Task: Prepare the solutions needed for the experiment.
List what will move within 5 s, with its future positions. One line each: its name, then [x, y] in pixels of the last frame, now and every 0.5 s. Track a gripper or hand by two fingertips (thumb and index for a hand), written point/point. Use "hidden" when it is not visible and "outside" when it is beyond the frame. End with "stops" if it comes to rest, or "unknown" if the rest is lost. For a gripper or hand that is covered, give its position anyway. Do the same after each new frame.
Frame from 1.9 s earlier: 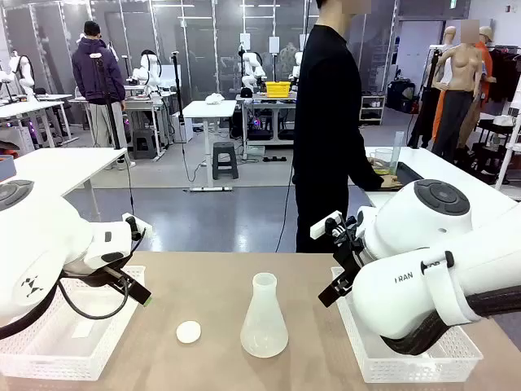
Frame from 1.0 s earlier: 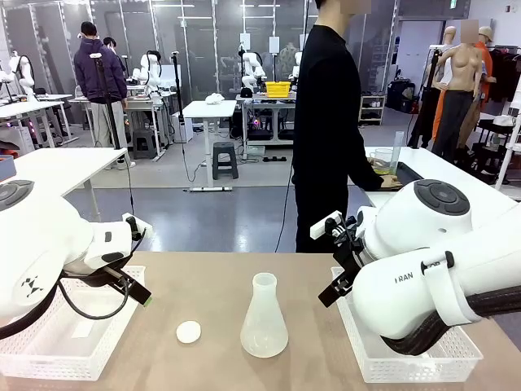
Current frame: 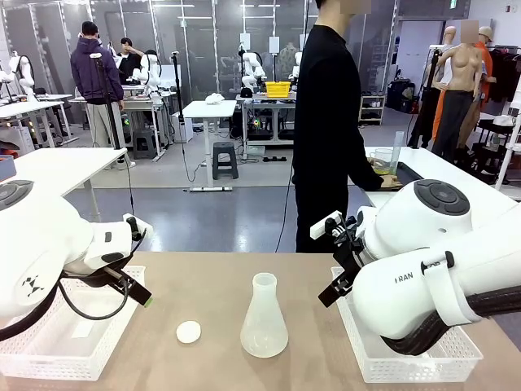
plastic graduated cylinder: [396, 156] [396, 156] [396, 156] [396, 156] [393, 156] [381, 152] [342, 153] [281, 163] [237, 172] [230, 185] [224, 197]
clear plastic beaker: [384, 161] [384, 161] [384, 161] [384, 161] [384, 161] [384, 161] [376, 160] [321, 172] [278, 178] [280, 200] [283, 222]
hand on the left: [396, 177]/[401, 184] [396, 176]/[401, 183] [395, 169]/[401, 172] [395, 167]/[401, 170] [392, 165]/[397, 170] [382, 158]/[388, 165] [342, 160]/[348, 168] [282, 169]/[287, 176] [241, 176]/[243, 184] [236, 189]/[235, 199] [230, 202]/[227, 214]
hand on the right: outside outside [369, 156]/[373, 157] [373, 155]/[378, 151] [374, 154]/[380, 150] [371, 154]/[378, 151] [369, 149]/[377, 149] [324, 156]/[332, 158] [284, 160]/[290, 167] [289, 179]/[296, 187] [293, 199]/[301, 208]
robot's left gripper: [147, 302]/[122, 284] [145, 283]/[121, 270] [135, 278]/[111, 265] [147, 261]/[126, 260] [125, 198]/[129, 219] [122, 208]/[136, 231] [105, 206]/[125, 232] [111, 209]/[127, 238] [114, 213]/[128, 244] stops
robot's right gripper: [351, 282]/[324, 302] [351, 261]/[319, 271] [352, 256]/[321, 266] [343, 248]/[311, 248] [337, 228]/[323, 208] [329, 227]/[325, 201] [326, 231]/[326, 202] [325, 238]/[325, 208] [326, 241]/[326, 211] [324, 252]/[319, 228] [360, 257]/[344, 254]

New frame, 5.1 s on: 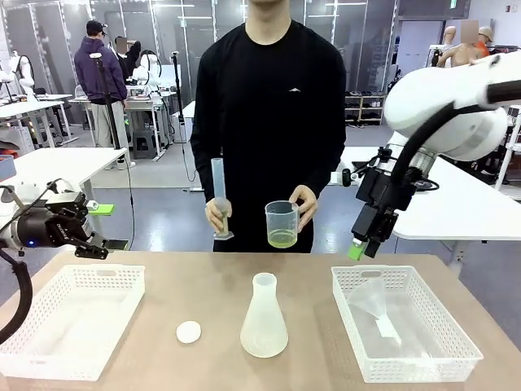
plastic graduated cylinder: [221, 200] [204, 216] [195, 223] [195, 223] [204, 225] [212, 223] [212, 223] [218, 223] [223, 222] stops
clear plastic beaker: [282, 224] [275, 231] [270, 239] [268, 237] [270, 239] [273, 240] [274, 241] [279, 240] [283, 238] stops
hand on the left: [228, 204]/[223, 217] [212, 222]/[208, 235] [204, 229]/[201, 241] [204, 229]/[202, 241] [213, 231]/[210, 243] [221, 230]/[217, 242] [221, 230]/[217, 242] [227, 230]/[223, 242] [231, 230]/[228, 241] stops
hand on the right: [291, 201]/[300, 210] [282, 206]/[292, 213] [276, 213]/[286, 221] [274, 212]/[284, 218] [277, 214]/[287, 222] [281, 215]/[290, 222] [282, 216]/[291, 224] [287, 214]/[296, 222] [291, 213]/[300, 221] stops
robot's right gripper: [367, 257]/[351, 257] [356, 261]/[339, 258] [390, 259]/[387, 274] [387, 258]/[386, 274] [361, 241]/[375, 264] [360, 241]/[374, 264] [361, 260]/[377, 280] [361, 271]/[377, 289] [365, 281]/[382, 297] [367, 288]/[384, 300] [365, 291]/[383, 301]

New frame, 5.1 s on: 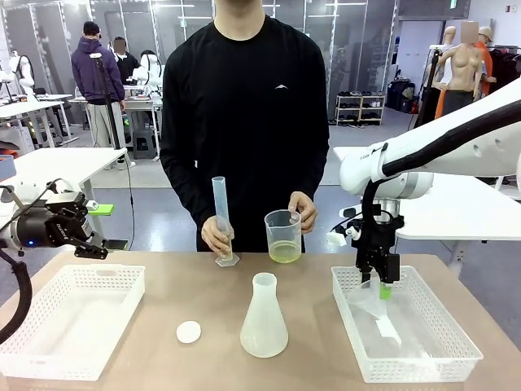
translucent plastic funnel: [372, 304] [372, 304] [372, 304] [371, 298] [370, 269] [376, 237] [379, 208] [376, 211] [355, 210] [290, 207] [251, 206]
robot's right gripper: [366, 291]/[382, 300] [369, 295]/[378, 300] [373, 296]/[375, 296] [375, 291]/[376, 291] [372, 264]/[373, 264] [384, 231]/[385, 232] [389, 210]/[389, 212] [388, 213]/[388, 214] [369, 211]/[370, 213] [294, 197]/[295, 199] [261, 213]/[262, 215]

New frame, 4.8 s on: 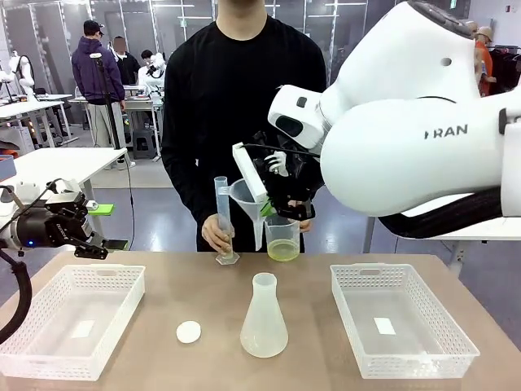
translucent plastic funnel: [251, 205] [251, 208] [252, 214] [256, 223] [262, 234] [260, 245] [261, 260] [262, 267] [262, 271] stops
robot's right gripper: [264, 210]/[265, 212] [264, 215]/[265, 217] [264, 217]/[265, 219] [269, 230]/[270, 232] [274, 240]/[275, 242] [269, 250]/[270, 252] [271, 267]/[272, 269] [269, 275]/[269, 277] [269, 274]/[272, 282] [267, 266]/[276, 288] [266, 262]/[278, 290]

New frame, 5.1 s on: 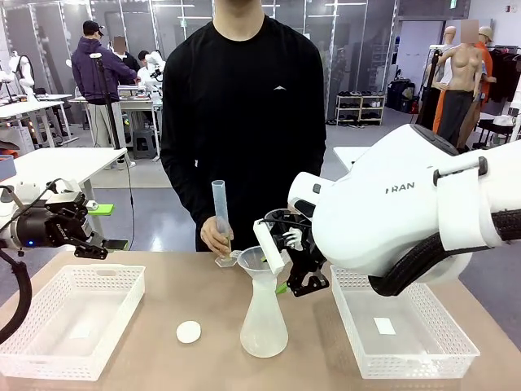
clear plastic beaker: [282, 235] [282, 234] [283, 233] [291, 227] [297, 225] [300, 224] [300, 223] [299, 225] stops
hand on the left: [231, 230]/[228, 243] [232, 229]/[229, 242] [232, 231]/[229, 244] [220, 224]/[217, 241] [217, 214]/[211, 232] [216, 207]/[207, 226] [216, 206]/[206, 225] [215, 204]/[205, 223] [215, 202]/[205, 222] [215, 199]/[204, 218] [214, 196]/[203, 215]
hand on the right: [291, 210]/[300, 218] [291, 209]/[300, 217] [291, 208]/[301, 216] [301, 200]/[310, 208] [302, 196]/[311, 202] [299, 195]/[309, 199] [292, 196]/[303, 198] [287, 200]/[298, 200] [282, 201]/[293, 200] [276, 204]/[286, 203] [267, 206]/[274, 204]
robot's right gripper: [266, 262]/[278, 290] [266, 262]/[278, 290] [264, 230]/[273, 260] [320, 189]/[312, 211] [338, 195]/[325, 211] [342, 198]/[330, 207] [372, 210]/[368, 197] [392, 232]/[391, 211] [386, 241]/[388, 217] stops

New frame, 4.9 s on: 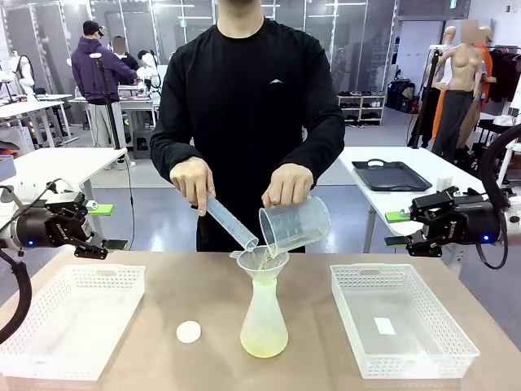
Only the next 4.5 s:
plastic graduated cylinder: [223, 216] [223, 217] [221, 217] [214, 217] [210, 216] [205, 217] [211, 216] [248, 207] [327, 236] [351, 261]
clear plastic beaker: [295, 225] [296, 225] [293, 218] [286, 227] [284, 229] [285, 222] [293, 220] [335, 222] [387, 259] [397, 282]
hand on the left: [214, 196]/[203, 215] [215, 197]/[203, 216] [213, 200]/[203, 220] [216, 216]/[209, 230] [219, 224]/[214, 234] [213, 224]/[208, 235] [216, 222]/[217, 233] [253, 214]/[258, 228] [331, 232]/[331, 247] [358, 258]/[358, 275]
hand on the right: [267, 206]/[274, 204] [267, 206]/[274, 204] [277, 191]/[287, 193] [288, 202]/[295, 207] [293, 204]/[302, 212] [291, 197]/[302, 204] [297, 195]/[308, 201] [334, 195]/[346, 201] [389, 231]/[403, 234] [400, 254]/[416, 257]
robot's right gripper: [384, 242]/[386, 219] [384, 242]/[386, 219] [384, 242]/[386, 219] [384, 242]/[386, 219] [384, 242]/[386, 219] [383, 242]/[385, 219] [371, 238]/[362, 219] [357, 235]/[337, 223] [360, 245]/[333, 239] [359, 244]/[333, 238]

